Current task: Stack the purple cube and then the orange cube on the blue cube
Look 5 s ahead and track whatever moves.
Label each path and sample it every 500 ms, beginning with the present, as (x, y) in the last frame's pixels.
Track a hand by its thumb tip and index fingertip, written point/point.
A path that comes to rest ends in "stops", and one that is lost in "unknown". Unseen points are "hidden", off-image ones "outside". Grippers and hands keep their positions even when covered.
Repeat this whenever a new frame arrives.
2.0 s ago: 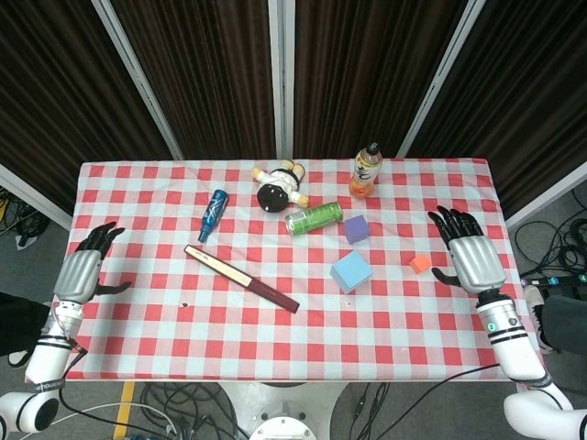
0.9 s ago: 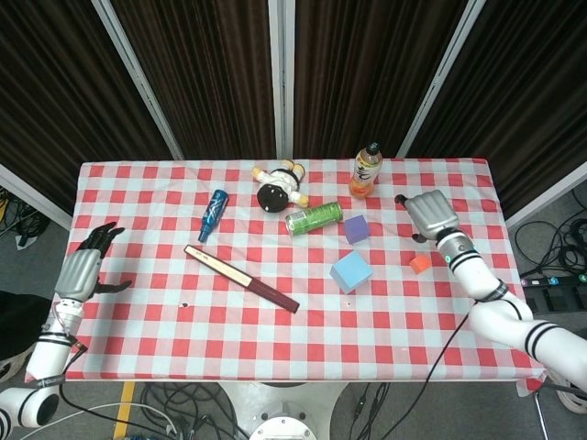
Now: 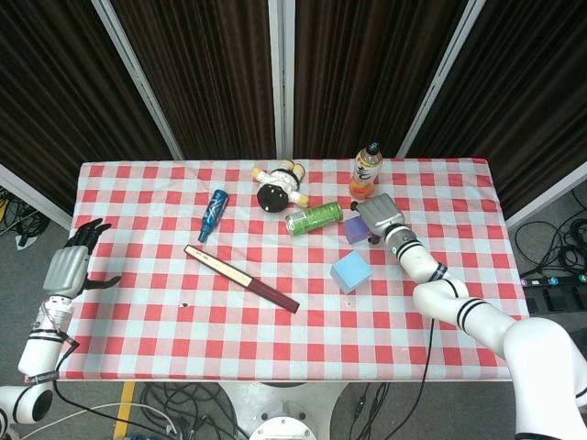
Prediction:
purple cube: (356, 229) (356, 229) (356, 229) (356, 222) (353, 230) (356, 257) (359, 264) stops
left robot hand: (121, 278)/(112, 225) (117, 276)/(107, 224) (116, 277)/(106, 225) (119, 275)/(108, 223) (119, 274)/(107, 221) (117, 277)/(104, 224) stops
right robot hand: (370, 240)/(352, 207) (363, 243)/(348, 213) (360, 241)/(348, 215) (364, 233)/(349, 208) (362, 241)/(344, 214) (366, 267)/(345, 239) (368, 274)/(349, 247) (366, 277)/(346, 249) (362, 278)/(344, 251) (364, 277)/(345, 250) (367, 276)/(344, 244)

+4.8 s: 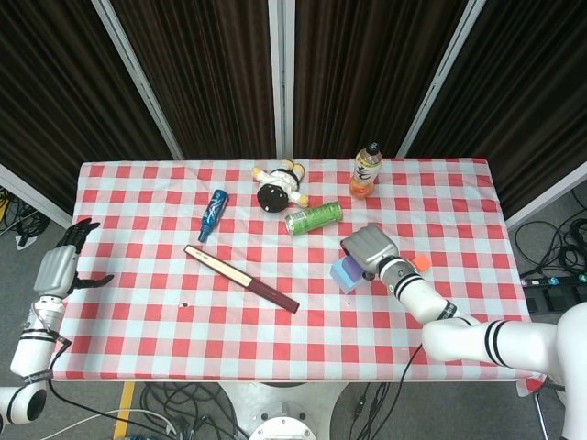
orange cube: (420, 264) (420, 264) (420, 264) (420, 264) (420, 264) (420, 264) (418, 264) (415, 256) (396, 245) (378, 247) (367, 254)
right robot hand: (364, 276)/(345, 250) (371, 276)/(342, 236) (413, 274)/(390, 235) (445, 273)/(425, 236) (431, 274)/(413, 241) (426, 274)/(408, 246) (424, 272)/(409, 249) (423, 264)/(407, 241) (403, 254)/(388, 229) (386, 255)/(368, 230) (375, 261)/(353, 235)

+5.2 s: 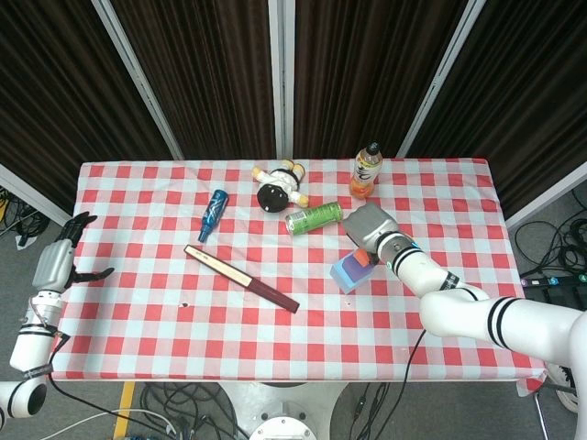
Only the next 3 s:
left robot hand: (114, 269)/(97, 216) (113, 269)/(95, 217) (112, 269)/(94, 216) (111, 268)/(94, 216) (115, 270)/(99, 217) (122, 273)/(109, 219) (124, 273)/(114, 220)
right robot hand: (371, 263)/(349, 236) (370, 267)/(348, 241) (369, 268)/(348, 242) (371, 269)/(340, 236) (408, 250)/(388, 208) (458, 243)/(454, 193) (469, 266)/(469, 211)

